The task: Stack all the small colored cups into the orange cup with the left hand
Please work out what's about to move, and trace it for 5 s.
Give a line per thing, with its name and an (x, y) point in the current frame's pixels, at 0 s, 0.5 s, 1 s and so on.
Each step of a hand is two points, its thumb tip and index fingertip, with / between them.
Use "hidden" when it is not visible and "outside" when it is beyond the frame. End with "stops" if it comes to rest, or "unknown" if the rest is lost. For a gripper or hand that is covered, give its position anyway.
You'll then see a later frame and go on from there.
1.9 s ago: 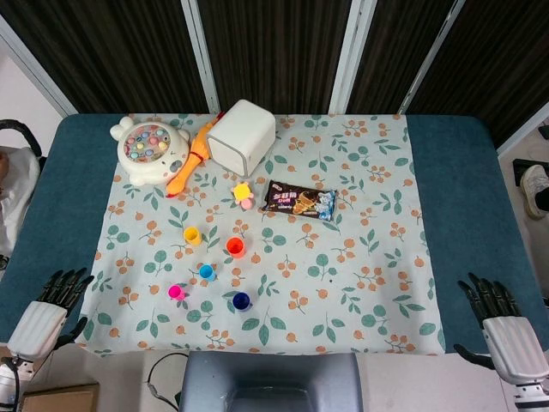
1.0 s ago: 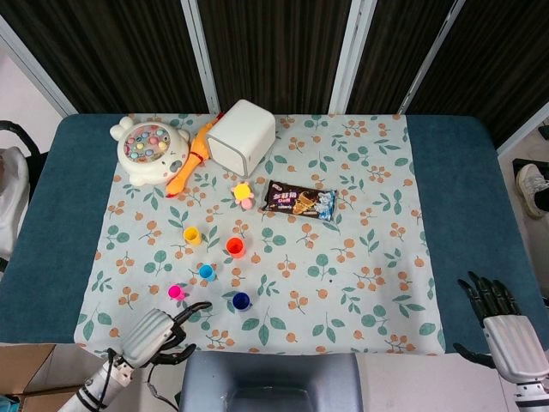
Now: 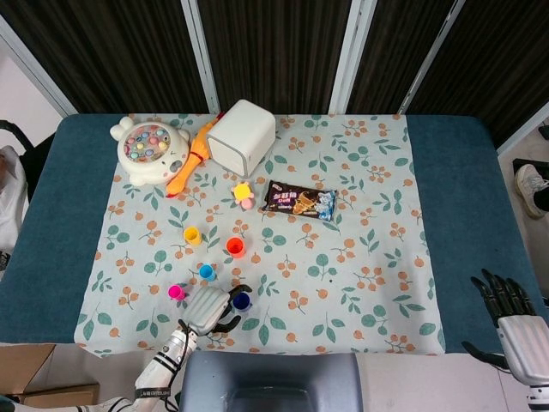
dark blue cup: (242, 301) (240, 302) (226, 261) (225, 235) (232, 241) (232, 245) stops
yellow cup: (192, 235) (192, 235) hidden hidden (192, 235) (192, 235) hidden (192, 235) (192, 235) (192, 235) (205, 231)
left hand: (239, 318)/(251, 290) (239, 312)/(247, 294) (227, 271)/(232, 252) (226, 245)/(230, 227) (233, 251)/(237, 233) (233, 254)/(237, 236) (214, 247)/(215, 205) (187, 245)/(189, 225) (190, 244)/(192, 227) (194, 243)/(195, 227) (207, 240)/(209, 222)

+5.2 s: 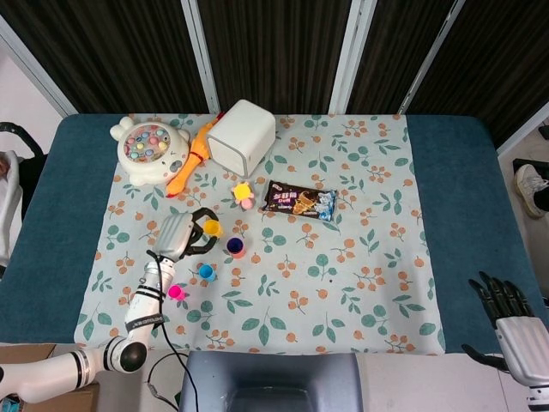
yellow cup: (213, 228) (232, 240) (237, 244) (236, 243) (240, 248) stops
light blue cup: (207, 273) (207, 273) (207, 273) (207, 273) (207, 273) (207, 273) (206, 272) (205, 269) (219, 252) (235, 241) (239, 244)
left hand: (215, 238)/(217, 220) (234, 249)/(238, 232) (239, 252)/(243, 236) (235, 251)/(239, 233) (232, 259)/(237, 218) (211, 283)/(220, 255) (207, 282)/(213, 264) (207, 277)/(211, 261) (220, 261)/(225, 245) (236, 250)/(240, 234) (241, 252)/(245, 236)

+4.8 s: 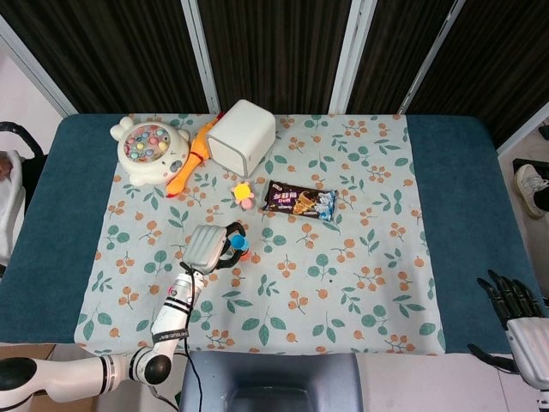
pink cup: (177, 293) (177, 293) (177, 293) (177, 293) (177, 293) (177, 293) (177, 293) (180, 286) (203, 255) (223, 238) (235, 244)
left hand: (240, 251)/(244, 235) (240, 253)/(245, 238) (235, 256)/(241, 235) (217, 269)/(225, 226) (180, 303)/(189, 266) (177, 303)/(184, 281) (175, 300)/(180, 284) (180, 294)/(185, 279) (203, 263)/(206, 247) (223, 247)/(226, 230) (235, 251)/(238, 235)

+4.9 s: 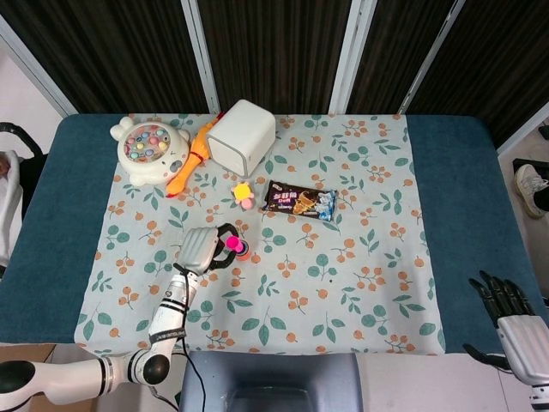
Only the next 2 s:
left hand: (234, 251)/(238, 235) (236, 251)/(240, 235) (237, 253)/(242, 234) (225, 260)/(231, 229) (208, 268)/(215, 224)

